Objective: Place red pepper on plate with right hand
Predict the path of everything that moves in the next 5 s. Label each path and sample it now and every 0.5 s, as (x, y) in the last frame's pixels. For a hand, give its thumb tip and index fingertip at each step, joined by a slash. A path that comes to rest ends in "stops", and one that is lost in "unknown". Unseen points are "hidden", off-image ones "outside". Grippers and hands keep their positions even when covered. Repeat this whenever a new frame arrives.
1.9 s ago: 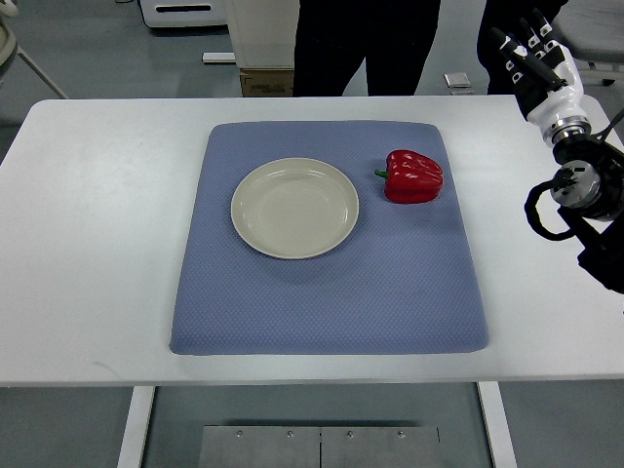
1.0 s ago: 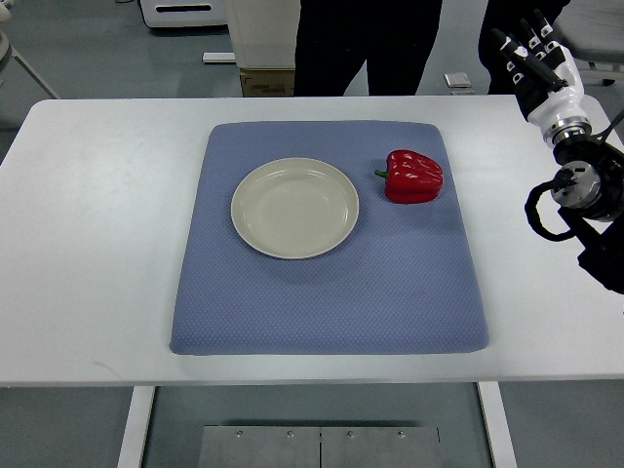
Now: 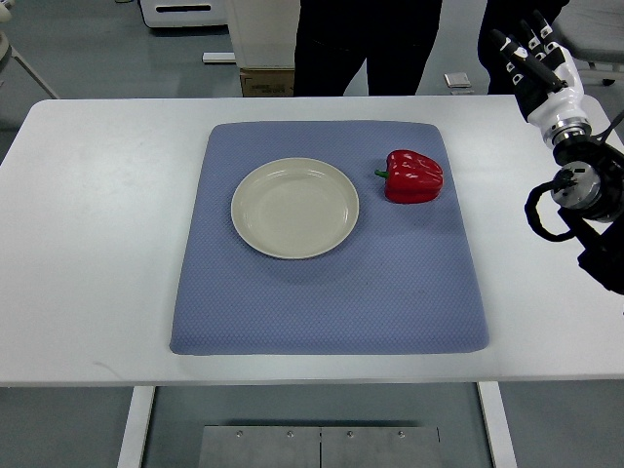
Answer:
five-fingered robot hand: (494, 31)/(536, 12) (493, 31)/(536, 12) (489, 37)/(534, 19) (487, 39)/(533, 26) (479, 35)/(527, 26) (482, 41)/(529, 31) (477, 43)/(523, 32) (513, 8)/(548, 6) (445, 31)/(487, 0) (417, 97)/(431, 32) (401, 172)/(396, 100)

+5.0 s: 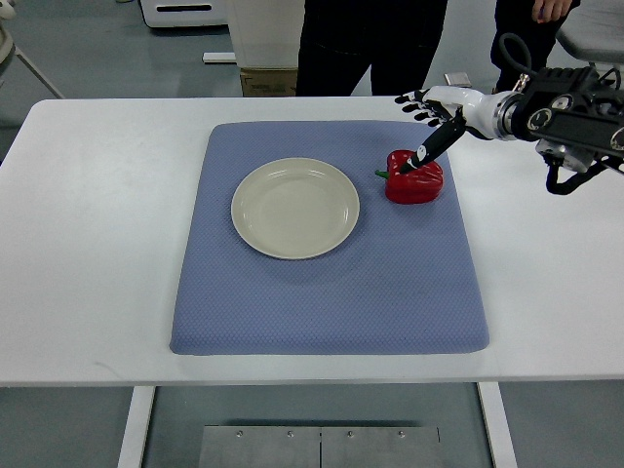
red bell pepper: (412, 176) (412, 176) (412, 176) (409, 176) (405, 176) (401, 176) (379, 147) (358, 117) (356, 133) (339, 152) (323, 165)
five-fingered robot hand: (401, 172)/(396, 100) (394, 192)/(380, 129) (394, 188)/(377, 133) (398, 192)/(383, 137) (402, 196)/(388, 142) (407, 200)/(394, 147) (386, 171)/(371, 115) (365, 143)/(348, 83) (360, 158)/(349, 98) (341, 178)/(335, 117) (325, 190)/(320, 130)

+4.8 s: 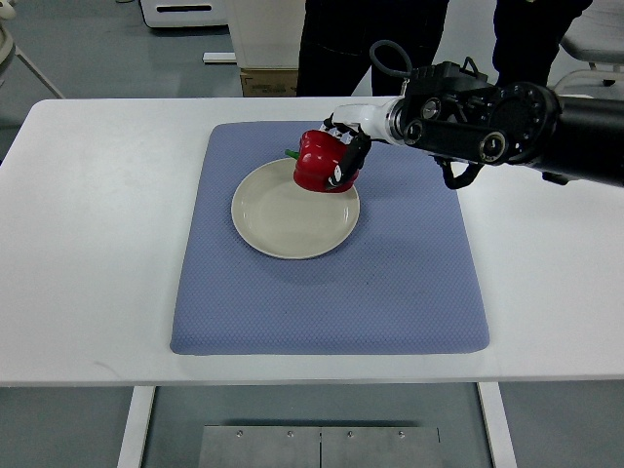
red bell pepper: (325, 162) (321, 169) (316, 177) (313, 182) (312, 188) (320, 212) stops
five-fingered robot hand: (327, 187)/(322, 127) (323, 194)/(318, 135) (319, 201)/(315, 143) (316, 206)/(312, 149) (314, 209)/(310, 150) (311, 209)/(302, 142) (292, 175)/(292, 102) (296, 153)/(315, 93) (377, 125)/(409, 80) (426, 127)/(462, 75) (439, 131)/(468, 101)

